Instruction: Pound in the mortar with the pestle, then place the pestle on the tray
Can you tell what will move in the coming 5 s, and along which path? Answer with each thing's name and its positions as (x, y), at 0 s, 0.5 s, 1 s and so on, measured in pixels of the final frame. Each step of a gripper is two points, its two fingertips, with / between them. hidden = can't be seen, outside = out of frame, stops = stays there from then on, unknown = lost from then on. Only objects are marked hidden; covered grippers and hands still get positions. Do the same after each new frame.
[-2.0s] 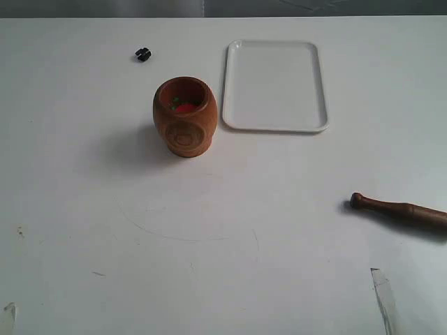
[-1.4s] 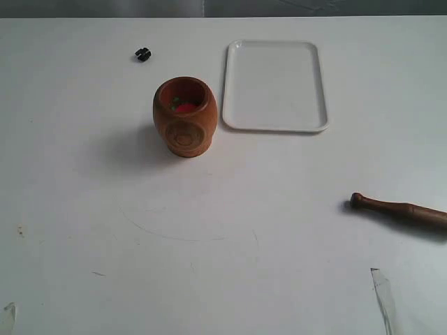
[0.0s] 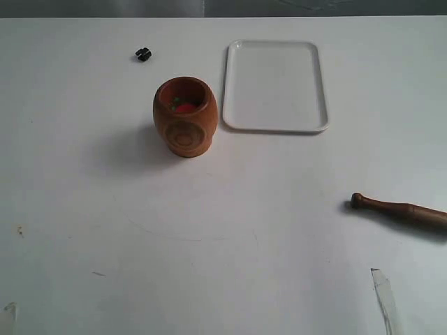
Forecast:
dark wooden pestle: (403, 212) (403, 212) (403, 212) (403, 212) (403, 212) (401, 205) (388, 170) (289, 35) (206, 10) (187, 59) (185, 58)
robot's right gripper: outside (386, 128)/(386, 128) (377, 231)/(387, 196) (370, 213)/(382, 172) (376, 224)/(384, 190) (378, 221)/(382, 197) (360, 167)/(366, 154) outside outside (176, 53)/(186, 44) (172, 57)/(182, 47)

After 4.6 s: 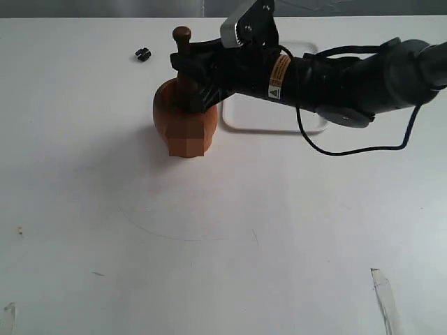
dark wooden pestle: (186, 71) (185, 54) (184, 44) (181, 60) (178, 76) (174, 77) (174, 76) (172, 6) (175, 72) (229, 8) (264, 32)
robot's right gripper: (174, 62)/(184, 53) (172, 41)/(182, 31) (170, 36)/(180, 25) (168, 59)/(178, 50) (157, 32)/(168, 21) outside (159, 69)/(169, 58) outside (162, 64)/(172, 54) outside outside

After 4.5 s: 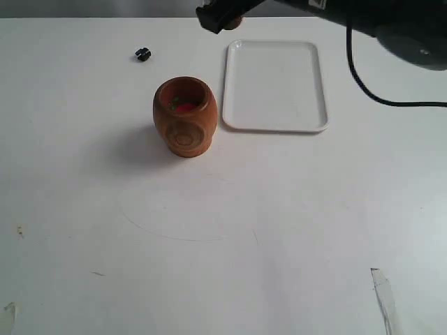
dark wooden pestle: (229, 8) (264, 32) (299, 55) (300, 68) (293, 79) (291, 83) stops
robot's right gripper: outside outside (293, 45)/(307, 39) (279, 58)/(291, 53) (265, 64)/(298, 50) (283, 11)/(285, 10) outside outside outside outside outside

